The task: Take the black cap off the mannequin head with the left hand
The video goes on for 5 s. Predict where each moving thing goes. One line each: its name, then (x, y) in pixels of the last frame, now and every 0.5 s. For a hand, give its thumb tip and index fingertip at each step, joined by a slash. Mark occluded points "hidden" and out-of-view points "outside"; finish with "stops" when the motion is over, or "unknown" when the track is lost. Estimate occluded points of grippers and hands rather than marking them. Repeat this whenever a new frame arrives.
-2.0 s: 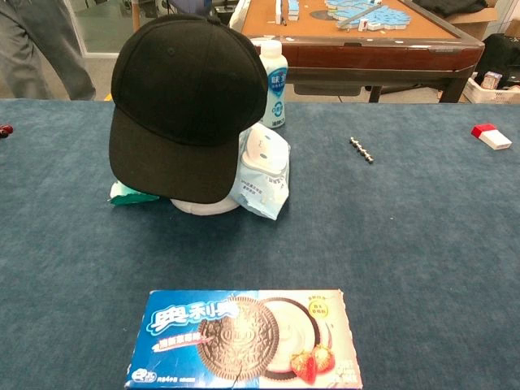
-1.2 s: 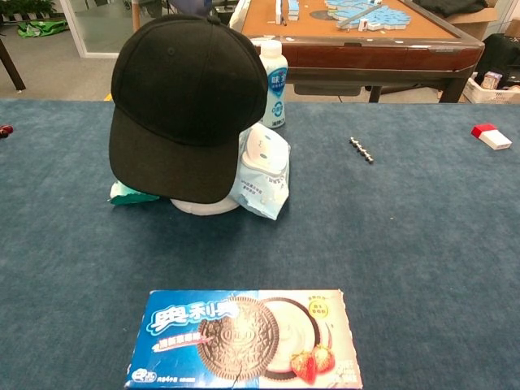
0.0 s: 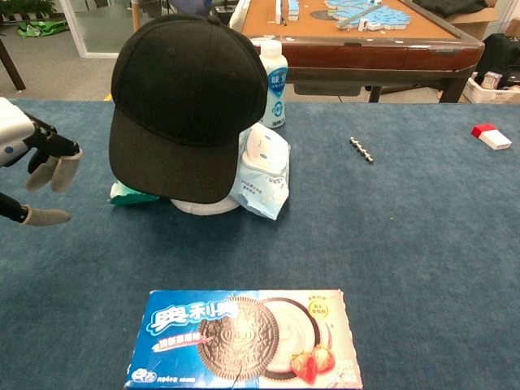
black baseball cap: (186, 108) (186, 108) (186, 108) (186, 108) (186, 107) (188, 103) (188, 101) (188, 98) (190, 94) (192, 85) (192, 66)
left robot hand: (70, 216)/(58, 191) (95, 206)/(80, 183) (123, 210)/(106, 186) (136, 202)/(119, 179) (145, 193)/(127, 169) (144, 179)/(135, 150) (144, 171)/(151, 128) (142, 165)/(159, 119) (134, 152)/(159, 121) (132, 137)/(156, 113) (131, 101)/(151, 82)

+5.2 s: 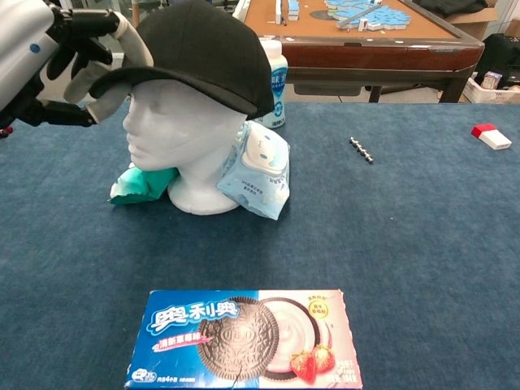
black baseball cap: (192, 57) (190, 41) (195, 30) (197, 23) (196, 19) (193, 15) (172, 10) (106, 19) (37, 47) (15, 110) (15, 143)
left robot hand: (130, 85)/(149, 67) (138, 32)/(134, 7) (155, 10)/(147, 0) (157, 0)/(150, 0) outside outside outside outside outside outside outside

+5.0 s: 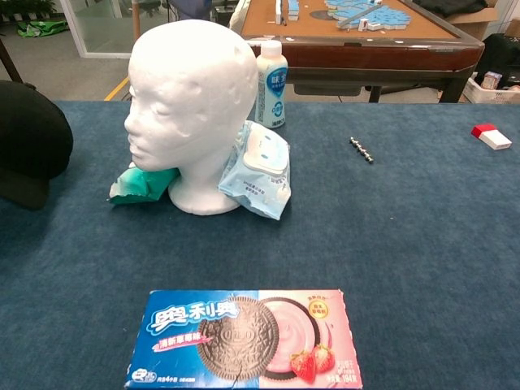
black baseball cap: (15, 143) (55, 158) (57, 160) (57, 160) (57, 160) (57, 160) (57, 160) (57, 160) (51, 161) (37, 163) (21, 163)
left robot hand: outside outside outside outside outside outside (0, 189)/(14, 127) (3, 185)/(23, 124) (5, 180)/(24, 125) (0, 175)/(3, 123) outside

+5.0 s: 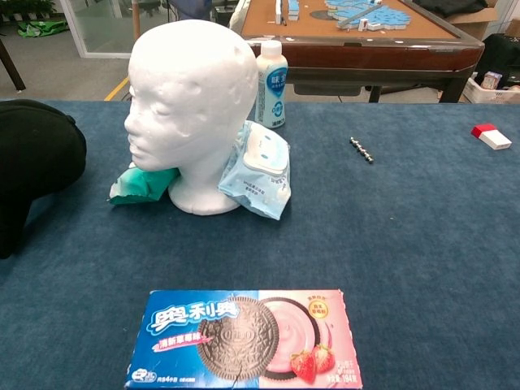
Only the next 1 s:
black baseball cap: (21, 163) (9, 169) (4, 178)

